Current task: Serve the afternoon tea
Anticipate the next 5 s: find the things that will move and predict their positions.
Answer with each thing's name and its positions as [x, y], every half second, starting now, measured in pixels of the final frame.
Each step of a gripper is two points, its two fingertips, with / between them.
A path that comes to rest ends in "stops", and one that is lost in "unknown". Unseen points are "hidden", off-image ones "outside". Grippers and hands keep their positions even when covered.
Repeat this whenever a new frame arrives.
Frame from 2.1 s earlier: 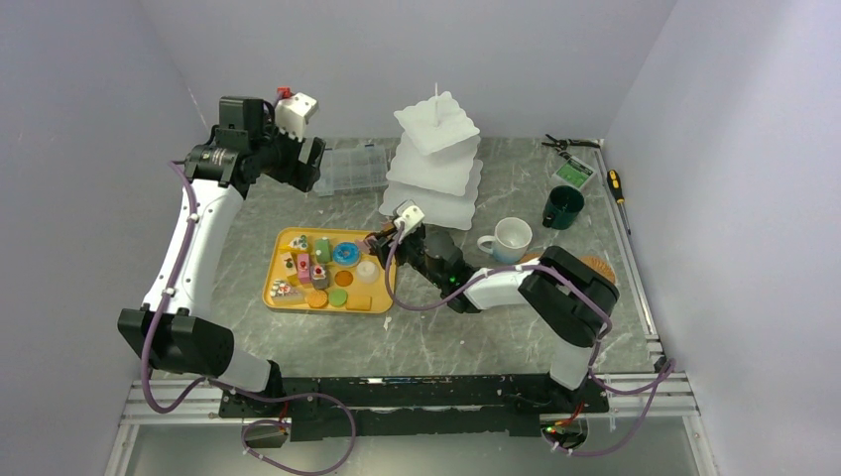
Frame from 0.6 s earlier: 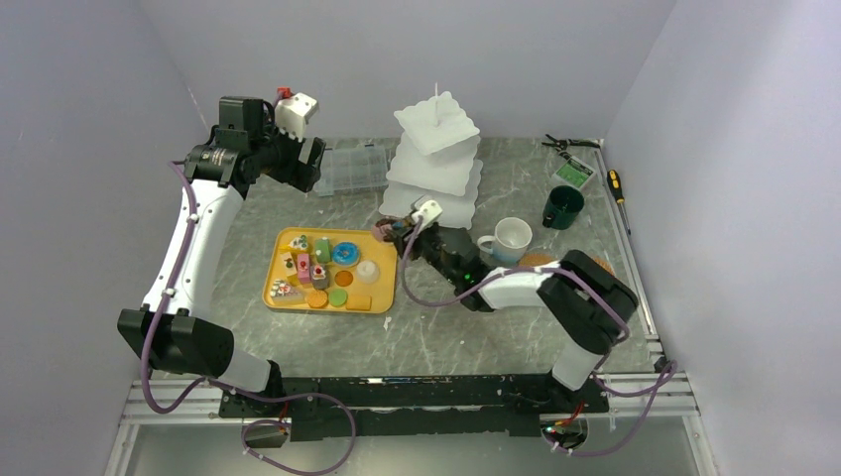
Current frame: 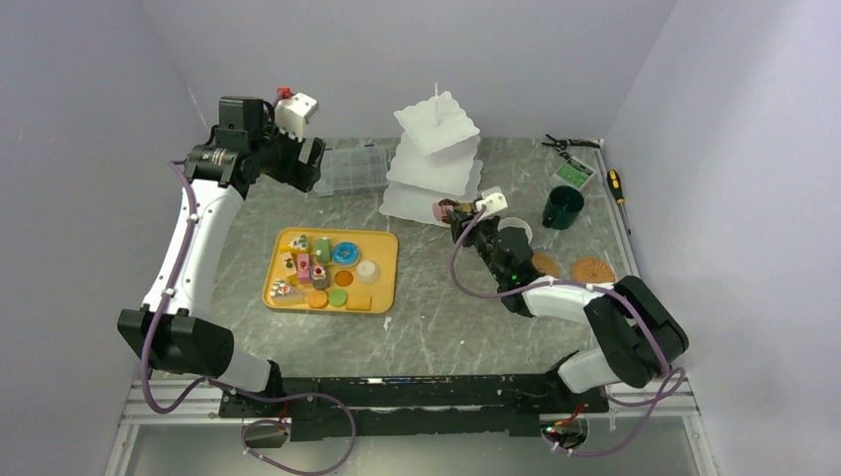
pink-tipped tongs: [456, 217] [469, 214] [464, 210] [455, 214] [443, 222] [442, 220] [439, 217] stops
robot's right gripper: [449, 210]/[465, 203] [460, 205]/[477, 200] [454, 200]/[475, 197] [443, 204]/[469, 198] [426, 213]/[454, 204] [430, 221]/[450, 214] [427, 223]/[448, 216] [415, 236]/[433, 228] [421, 228]/[422, 228] [416, 232]/[427, 229] [418, 232]/[429, 228]

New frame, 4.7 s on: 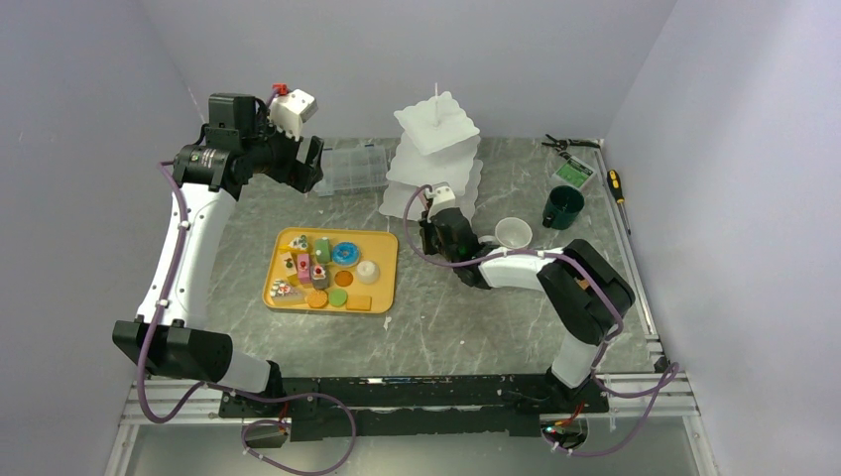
pink-tipped tongs: [434, 217] [433, 218] [436, 221] [437, 219] [437, 219] [436, 224] [432, 237] [401, 243] [372, 247] [370, 252] [363, 247]
robot's left gripper: [290, 156]/[323, 175] [290, 156]/[323, 175] [290, 158]/[323, 177] [289, 157]/[322, 176] [289, 157]/[322, 177] [289, 158]/[321, 179] [292, 166]/[322, 190] [327, 209]/[333, 253] [351, 236]/[342, 281] [347, 247]/[341, 276] [347, 265]/[347, 265]
robot's right gripper: [421, 231]/[421, 231] [421, 232]/[437, 227] [427, 240]/[437, 236] [425, 226]/[440, 221] [433, 237]/[445, 232] [436, 236]/[436, 236] [433, 252]/[433, 252] [410, 264]/[410, 264] [391, 276]/[391, 276] [385, 275]/[385, 274] [375, 271]/[381, 252]

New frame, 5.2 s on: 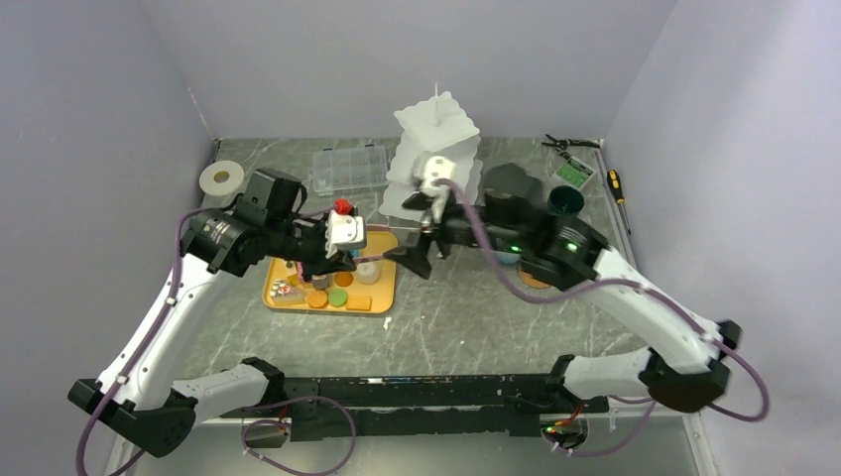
pink-tipped tongs: [360, 245] [366, 200] [373, 176] [380, 182] [380, 185] [377, 185] [376, 187] [377, 189] [377, 191] [385, 192] [379, 212]
robot's left gripper: [357, 266]/[357, 267] [362, 230]/[362, 230] [358, 222]/[358, 222] [358, 230]/[358, 231] [358, 231]/[358, 232] [358, 222]/[358, 223] [357, 220]/[358, 221] [357, 224]/[357, 225] [356, 219]/[356, 229] [347, 195]/[353, 241] [320, 164]/[345, 202]
robot's right gripper: [384, 252]/[402, 206] [427, 215]/[451, 176] [397, 217]/[403, 184] [379, 233]/[375, 188] [368, 227]/[369, 179] [357, 222]/[357, 178] [350, 210]/[352, 175] [354, 211]/[354, 185] [355, 210]/[355, 190] [366, 201]/[370, 181] [356, 228]/[362, 210]

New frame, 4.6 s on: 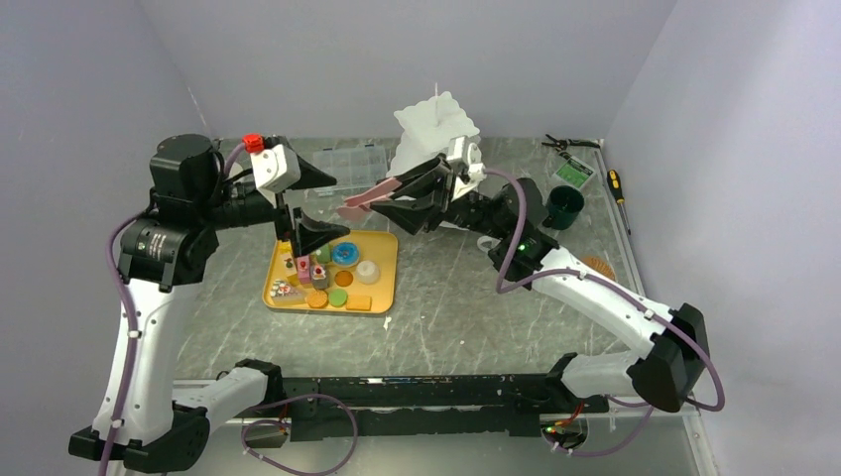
pink-tipped tongs: [388, 192] [376, 220] [364, 246] [358, 248] [355, 251] [346, 253] [335, 255] stops
robot's left gripper: [337, 182]/[350, 227] [319, 163]/[345, 198] [289, 151]/[325, 177] [254, 150]/[294, 168] [258, 150]/[297, 168] [259, 148]/[299, 167] [270, 152]/[307, 172] [279, 159]/[312, 180] [271, 160]/[307, 178] [263, 159]/[300, 175] [263, 159]/[300, 175]
robot's right gripper: [370, 203]/[375, 184] [349, 234]/[356, 215] [347, 244]/[358, 225] [343, 254]/[357, 232] [336, 251]/[353, 228] [338, 250]/[352, 231] [344, 242]/[351, 232] [359, 238]/[367, 227] [355, 255]/[363, 243] stops

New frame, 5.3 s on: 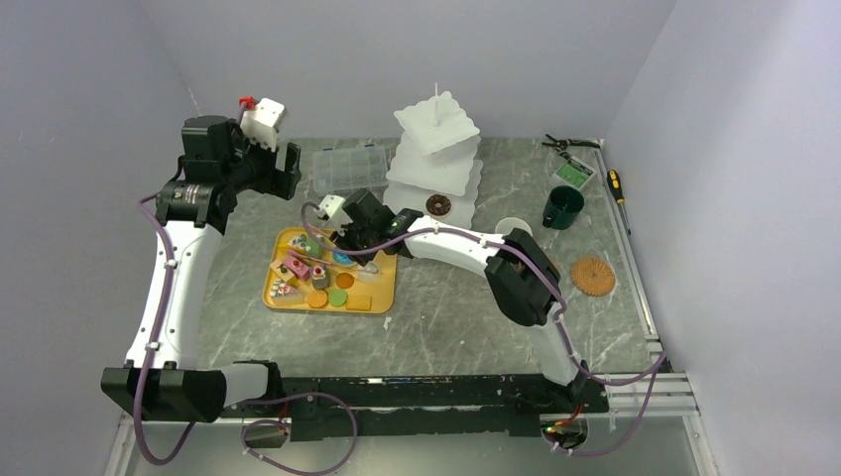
pink-tipped tongs: [332, 256] [332, 256] [333, 254] [333, 249] [334, 243] [341, 254] [346, 265] [345, 266] [344, 264] [353, 233] [363, 200]
robot's left gripper: [263, 159]/[300, 174] [262, 155]/[300, 170] [262, 153]/[299, 169] [262, 153]/[299, 169] [263, 153]/[301, 169] [291, 179]/[314, 209] [314, 217]/[317, 255] [320, 238]/[320, 261] [321, 255]/[321, 255] [334, 235]/[334, 236] [337, 200]/[337, 201]
robot's right gripper: [351, 258]/[356, 250] [357, 256]/[360, 251] [359, 258]/[361, 256] [363, 258]/[363, 258] [365, 245]/[365, 245] [381, 246]/[381, 246] [395, 271]/[395, 271] [387, 260]/[387, 260] [385, 257]/[386, 254] [383, 229]/[407, 181] [377, 273]/[390, 234]

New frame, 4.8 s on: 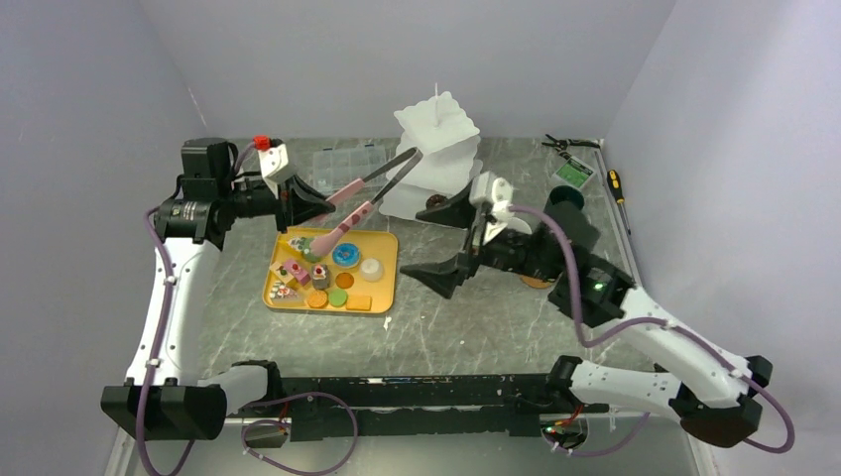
pink-tipped tongs: [363, 197] [363, 204] [363, 210] [362, 213] [361, 213] [361, 214] [364, 216] [371, 219] [374, 222] [366, 238] [359, 249]
robot's left gripper: [335, 205]/[335, 206] [336, 205]/[336, 206] [336, 212]/[336, 212] [335, 212]/[335, 213] [335, 210]/[335, 211] [335, 210]/[335, 211] [335, 210]/[335, 211] [326, 170]/[334, 220] [294, 131]/[322, 161] [254, 151]/[292, 158] [245, 149]/[284, 157]
robot's right gripper: [398, 265]/[413, 215] [368, 242]/[376, 201] [362, 234]/[357, 187] [350, 243]/[342, 193] [343, 242]/[337, 198] [342, 242]/[335, 198] [337, 232]/[335, 198] [346, 234]/[352, 199] [345, 233]/[359, 203] [341, 248]/[357, 222] [337, 252]/[354, 227]

